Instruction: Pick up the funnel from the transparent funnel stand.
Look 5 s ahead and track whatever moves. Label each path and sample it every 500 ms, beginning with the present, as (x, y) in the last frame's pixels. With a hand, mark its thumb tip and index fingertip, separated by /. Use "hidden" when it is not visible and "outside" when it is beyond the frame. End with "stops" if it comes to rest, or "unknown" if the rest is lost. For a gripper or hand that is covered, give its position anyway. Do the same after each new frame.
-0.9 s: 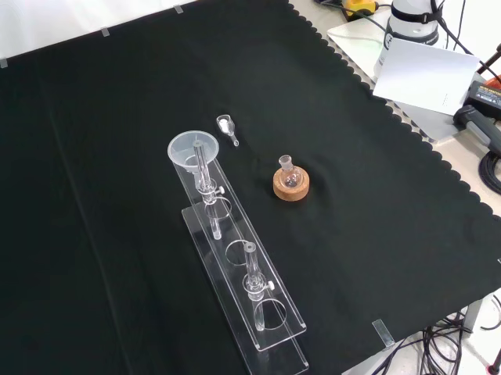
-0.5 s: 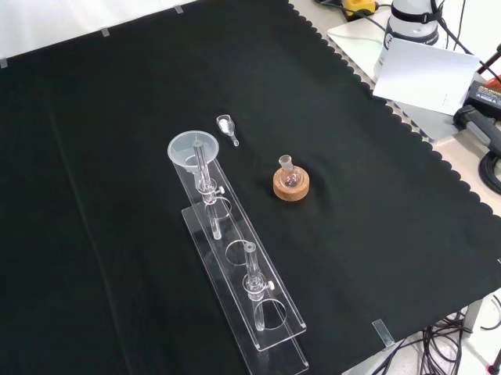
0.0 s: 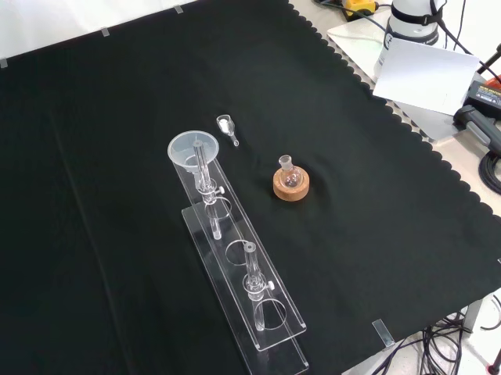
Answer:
white five-fingered robot hand: outside outside outside (258, 70)/(171, 63) (252, 81)/(164, 78) (242, 101)/(151, 103) (238, 118)/(146, 126) (242, 130)/(154, 145) (242, 141)/(155, 157) (239, 151)/(152, 170) (233, 153)/(147, 174)

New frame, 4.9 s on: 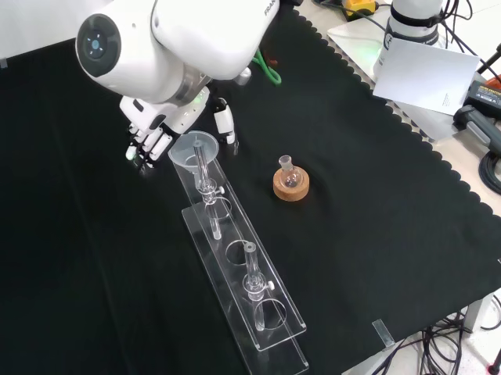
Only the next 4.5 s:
translucent plastic funnel: (193, 154) (193, 154) (200, 152) (201, 152) (206, 146) (210, 138) (215, 122) (225, 102) (237, 94) (252, 89)
white five-fingered robot hand: (233, 154)/(145, 174) (237, 151)/(154, 175) (245, 149)/(166, 171) (241, 151)/(165, 170) (244, 148)/(173, 163) (247, 142)/(180, 153) (252, 125)/(186, 131) (262, 106)/(195, 112) (275, 97)/(208, 103) (288, 92)/(223, 98)

